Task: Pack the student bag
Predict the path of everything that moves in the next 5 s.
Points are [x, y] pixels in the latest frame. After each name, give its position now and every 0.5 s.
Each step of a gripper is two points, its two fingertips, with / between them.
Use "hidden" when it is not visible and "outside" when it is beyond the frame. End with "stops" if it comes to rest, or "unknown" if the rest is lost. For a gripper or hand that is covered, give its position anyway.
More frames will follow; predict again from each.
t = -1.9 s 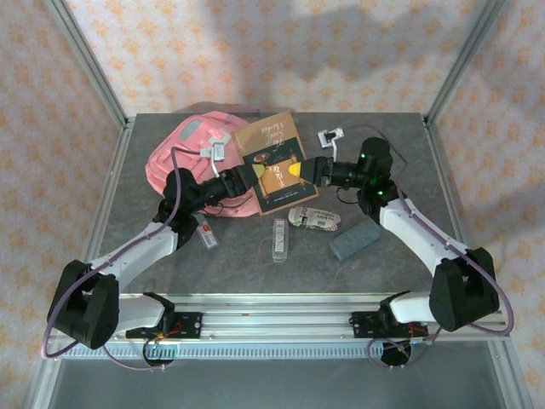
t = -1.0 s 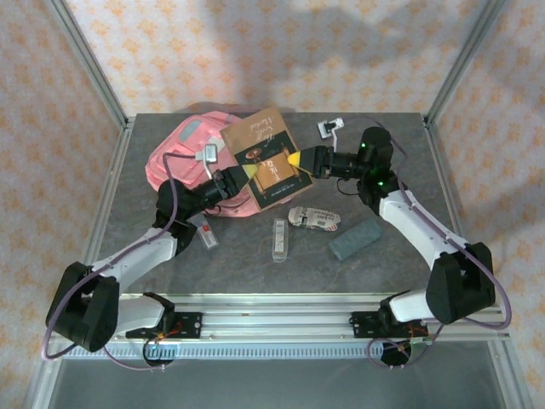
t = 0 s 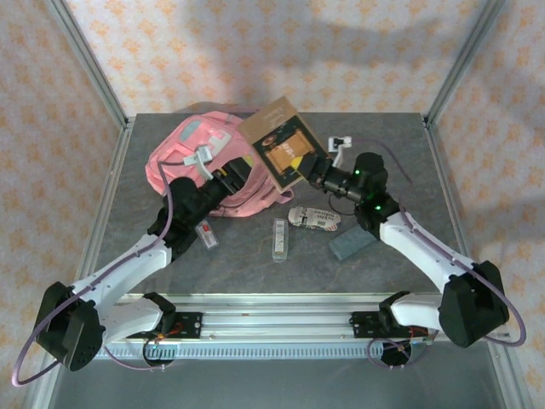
brown and dark green notebook: [283, 144] [325, 143] [327, 150] [320, 159] [287, 168] [266, 170] [253, 165] [243, 162] hidden hidden hidden
robot's left gripper: [242, 163]/[250, 158] [236, 172]/[257, 172] [237, 172]/[255, 177] [248, 176]/[248, 176] [230, 136]/[230, 136] [226, 134]/[226, 134] [227, 137]/[227, 137] [230, 140]/[230, 140] [228, 141]/[228, 142] [240, 130]/[240, 130] [222, 155]/[241, 148]
robot's right gripper: [292, 162]/[293, 164] [331, 161]/[332, 163] [331, 164]/[332, 165] [330, 173]/[331, 175] [306, 184]/[308, 186] [250, 166]/[251, 168] [244, 173]/[250, 179] [255, 175]/[257, 177] [241, 168]/[245, 171] [281, 172]/[287, 176] [270, 202]/[278, 205]

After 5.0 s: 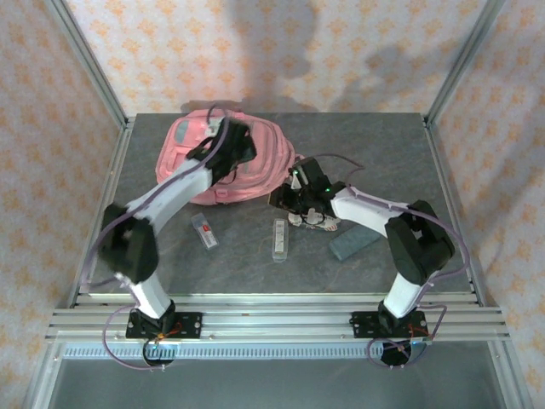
pink backpack: [224, 158] [224, 157] [224, 156] [227, 154] [232, 153] [233, 153] [234, 153] [241, 153] [250, 155] stops
robot's left gripper: [227, 151]/[246, 144] [184, 211]/[207, 196] [188, 209]/[207, 195] [203, 188]/[203, 188] [209, 181]/[209, 181] [213, 177]/[213, 177] [212, 177]/[212, 177] [214, 183]/[214, 183] [206, 172]/[218, 165] [217, 199]/[232, 190] [236, 192]/[236, 192]
robot's right gripper: [271, 201]/[278, 204] [258, 200]/[267, 202] [258, 200]/[266, 202] [256, 204]/[261, 205] [239, 210]/[248, 209] [233, 194]/[244, 191] [239, 187]/[239, 187] [278, 196]/[278, 196] [263, 204]/[263, 204] [245, 208]/[245, 208] [245, 209]/[245, 209]

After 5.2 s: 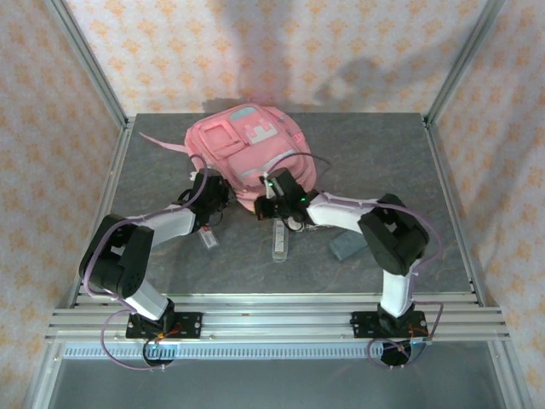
pink backpack: [251, 156] [250, 155] [259, 157] [258, 159] [258, 159] [262, 157] [265, 156] [264, 156] [264, 156] [262, 156] [268, 154]
robot's left gripper: [230, 190]/[230, 190] [220, 180]/[220, 180] [201, 172]/[215, 163] [219, 201]/[234, 191] [228, 195]/[228, 195] [221, 178]/[221, 178] [208, 185]/[225, 175] [234, 199]/[250, 190] [244, 195]/[244, 195] [234, 194]/[234, 194] [236, 192]/[236, 192]
robot's right gripper: [257, 207]/[257, 207] [285, 200]/[285, 200] [241, 210]/[241, 210] [237, 210]/[237, 210] [258, 210]/[258, 210] [280, 202]/[280, 202] [253, 206]/[253, 206] [251, 207]/[251, 207] [252, 208]/[252, 208] [291, 196]/[291, 196] [300, 190]/[300, 190]

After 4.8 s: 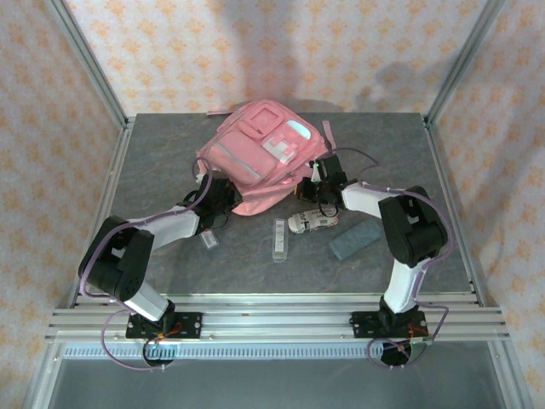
pink backpack: [261, 156] [280, 152] [284, 151] [276, 151] [274, 152] stops
robot's left gripper: [236, 194]/[236, 194] [239, 179]/[239, 179] [217, 153]/[230, 145] [228, 182]/[242, 174] [243, 192]/[257, 186] [243, 202]/[253, 198] [258, 186]/[271, 181] [264, 186]/[276, 182] [269, 181]/[274, 180] [271, 178]/[271, 178] [270, 182]/[270, 182]
robot's right gripper: [299, 191]/[299, 191] [304, 194]/[304, 194] [271, 195]/[271, 195] [266, 200]/[272, 201] [290, 177]/[297, 181] [288, 184]/[290, 185] [282, 190]/[282, 190] [280, 194]/[281, 194] [281, 199]/[281, 199] [282, 201]/[282, 201] [287, 190]/[290, 192]

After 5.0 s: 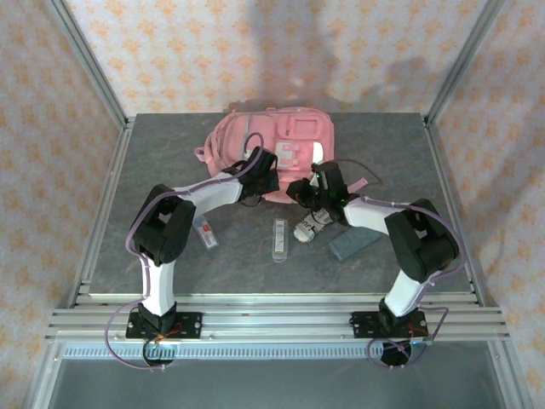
robot's left gripper: [270, 182]/[270, 182] [268, 190]/[271, 189] [266, 186]/[276, 185] [270, 189]/[271, 189] [261, 190]/[261, 190] [244, 190]/[244, 190] [268, 179]/[268, 179] [259, 184]/[270, 184] [261, 194]/[269, 194] [263, 198]/[270, 198] [268, 197]/[268, 197]
robot's right gripper: [287, 190]/[290, 192] [289, 185]/[293, 189] [290, 185]/[291, 186] [290, 185]/[290, 186] [291, 185]/[291, 186] [294, 182]/[294, 183] [303, 162]/[311, 173] [288, 173]/[295, 181] [288, 178]/[294, 185] stops

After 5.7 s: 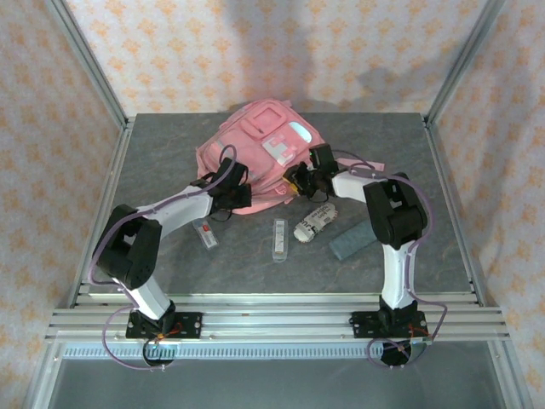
pink backpack: [259, 156] [255, 158] [255, 158] [255, 159] [254, 161] [247, 164] [240, 165] [240, 165] [239, 164] [238, 162] [237, 160]
robot's left gripper: [243, 197]/[243, 197] [263, 193]/[263, 193] [265, 192]/[265, 192] [264, 196]/[264, 196] [238, 198]/[238, 198] [234, 200]/[234, 200] [257, 199]/[257, 199] [257, 199]/[257, 199] [258, 198]/[258, 198] [254, 196]/[254, 196] [221, 200]/[221, 200]
robot's right gripper: [286, 178]/[291, 184] [294, 165]/[301, 173] [279, 174]/[286, 182] [272, 184]/[272, 184] [273, 185]/[273, 185] [276, 174]/[276, 174] [278, 165]/[282, 170] [271, 183]/[276, 189] [268, 181]/[275, 188] [269, 183]/[270, 183] [277, 177]/[277, 177]

